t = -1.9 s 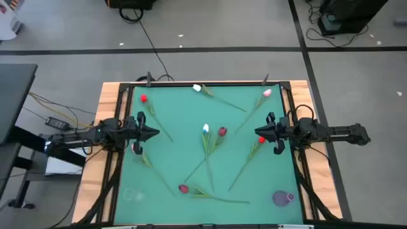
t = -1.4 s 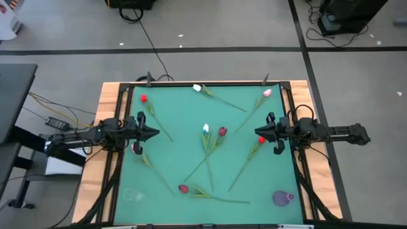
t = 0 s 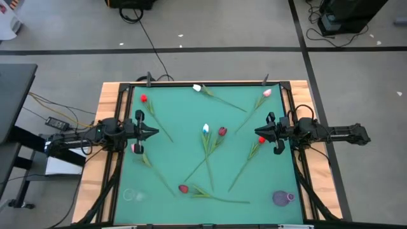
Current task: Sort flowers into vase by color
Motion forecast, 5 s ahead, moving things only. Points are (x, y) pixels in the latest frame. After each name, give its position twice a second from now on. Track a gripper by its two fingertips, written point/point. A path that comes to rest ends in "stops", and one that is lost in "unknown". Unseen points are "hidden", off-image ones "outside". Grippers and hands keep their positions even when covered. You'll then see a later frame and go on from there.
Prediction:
pink tulip: (254, 111) (254, 111) (254, 111) (254, 111) (254, 111) (254, 111) (254, 111) (254, 111) (254, 111) (254, 111) (238, 107)
robot's left gripper: (159, 131)/(159, 133) (159, 129)/(159, 130) (161, 125)/(161, 125) (161, 124)/(161, 124) (156, 119)/(157, 119) (159, 114)/(161, 116) (159, 111)/(161, 113) (154, 118)/(158, 120) stops
robot's right gripper: (255, 132)/(255, 129) (255, 131)/(255, 129) (271, 114)/(270, 112) (261, 108)/(260, 108) (249, 112)/(249, 112) (238, 111)/(240, 112) (224, 85)/(226, 85) (229, 100)/(234, 101) (255, 106)/(260, 107) (253, 108)/(257, 110) (252, 110)/(253, 110)

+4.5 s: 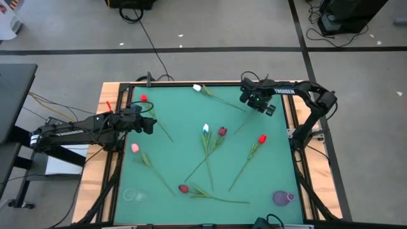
pink tulip: (254, 111) (238, 107) (221, 102) (208, 99) (206, 99) (205, 100) (205, 101) (205, 101) (204, 99) (191, 97) (166, 120)
robot's left gripper: (153, 119)/(156, 121) (154, 118)/(157, 119) (167, 108)/(169, 110) (182, 103)/(184, 107) (201, 96)/(204, 106) (203, 96)/(205, 100) (205, 96)/(206, 103) (206, 96)/(207, 100) (207, 98)/(207, 98) (193, 96)/(193, 96) (189, 97)/(189, 97)
robot's right gripper: (253, 108)/(257, 110) (252, 110)/(253, 110) (222, 102)/(222, 102) (205, 103)/(205, 103) (203, 105)/(203, 105) (203, 103)/(203, 103) (203, 103)/(203, 103) (203, 102)/(203, 101) (203, 103)/(203, 101) (233, 99)/(234, 92) (262, 109)/(261, 102)

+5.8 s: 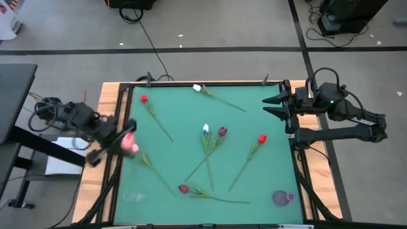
pink tulip: (127, 156) (119, 171) (112, 186) (114, 191) (125, 193) (135, 201) stops
robot's left gripper: (134, 159)/(134, 159) (106, 188)/(106, 188) (106, 196)/(106, 196) (119, 195)/(116, 197) (126, 191)/(116, 195) (131, 154)/(125, 162) (146, 140)/(147, 142) (151, 155)/(155, 154) (148, 167)/(153, 165) (144, 168)/(153, 165) (149, 167)/(157, 163)

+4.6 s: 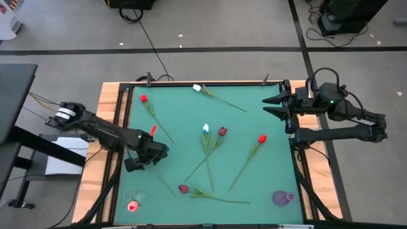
pink tulip: (153, 169) (155, 160) (157, 152) (153, 142) (126, 146) (114, 169) (121, 177) (129, 179) (127, 184) stops
robot's left gripper: (144, 168)/(154, 164) (151, 166)/(156, 164) (153, 165)/(153, 165) (159, 140)/(159, 140) (124, 152)/(123, 152) (113, 177)/(112, 178) (123, 181)/(123, 181) (130, 181)/(122, 185) (126, 180)/(115, 186) (118, 162)/(108, 169) (125, 180)/(114, 186)

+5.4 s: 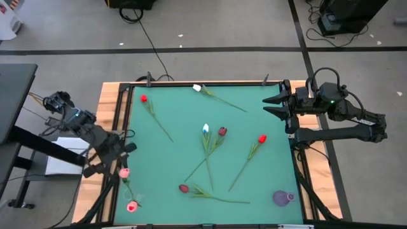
dark red tulip: (207, 155) (207, 155) (207, 155) (207, 155) (207, 155) (207, 155) (207, 155) (209, 145) (214, 140) (203, 138) (182, 131)
white tulip: (207, 157) (207, 157) (207, 157) (207, 157) (207, 157) (207, 157) (204, 156) (198, 145) (191, 139) stops
robot's left gripper: (128, 175)/(117, 183) (126, 162)/(115, 171) (164, 124)/(164, 134) (201, 125)/(206, 132) (206, 139)/(212, 144) (208, 144)/(213, 148) (210, 149)/(214, 153) (211, 146)/(212, 146) (215, 133)/(215, 133) (223, 132)/(223, 133) (187, 130)/(187, 130)

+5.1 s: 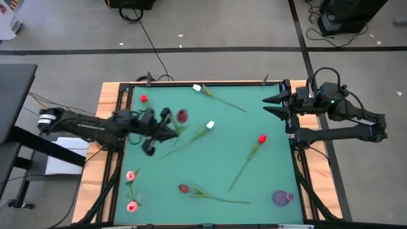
dark red tulip: (178, 130) (128, 155) (102, 167) (98, 183) (103, 194) (112, 196) (119, 196) (115, 198) (109, 202) stops
robot's left gripper: (179, 135)/(179, 135) (129, 158)/(129, 158) (99, 171)/(99, 171) (100, 187)/(100, 187) (103, 198)/(103, 198) (110, 198)/(103, 200) (114, 198)/(99, 202) (116, 185)/(100, 194) (162, 138)/(159, 150) (189, 140)/(189, 150) (187, 133)/(188, 142)

